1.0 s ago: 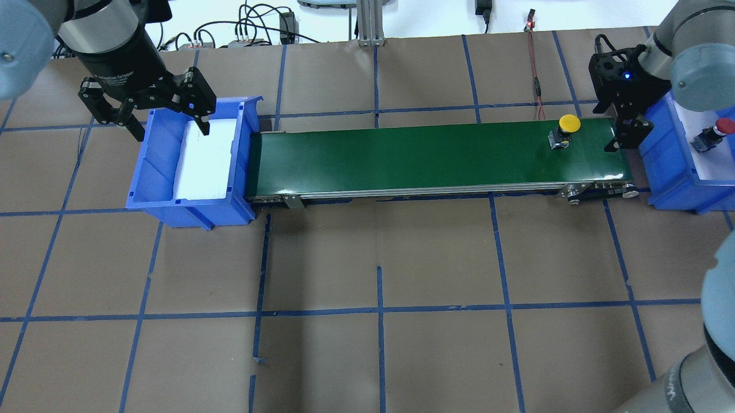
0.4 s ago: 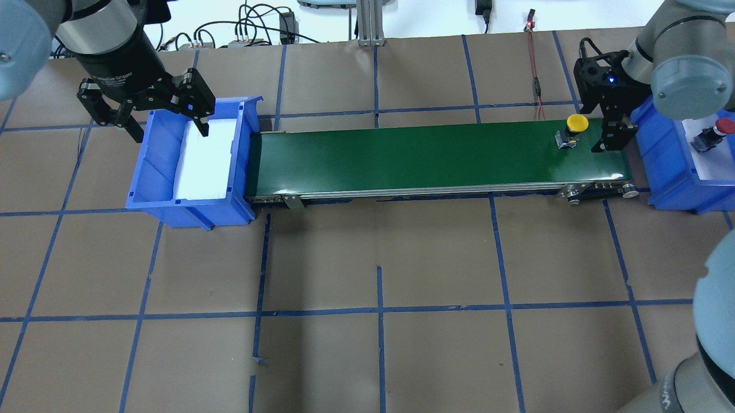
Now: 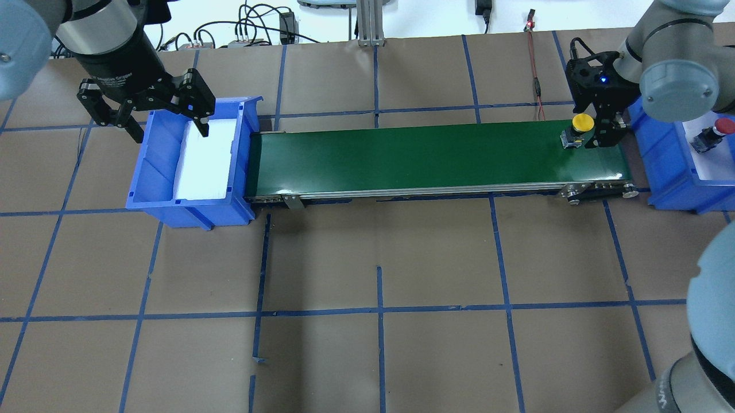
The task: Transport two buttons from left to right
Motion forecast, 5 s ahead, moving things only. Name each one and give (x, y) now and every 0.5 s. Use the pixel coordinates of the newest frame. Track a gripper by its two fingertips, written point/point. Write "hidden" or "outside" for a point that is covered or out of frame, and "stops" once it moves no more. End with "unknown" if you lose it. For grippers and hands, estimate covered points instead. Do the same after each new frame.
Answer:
yellow push button: (578, 130) (581, 123) (619, 102) (695, 93) (715, 128) (706, 140) (700, 145) stops
robot's right gripper: (588, 147)/(577, 113) (586, 133)/(580, 117) (625, 112)/(620, 97) (714, 97)/(706, 81) (720, 137)/(713, 122) (707, 151)/(699, 137) (697, 158)/(688, 143) (712, 159)/(691, 125) outside/(721, 89) (690, 107)/(693, 69) (594, 105)/(620, 74)

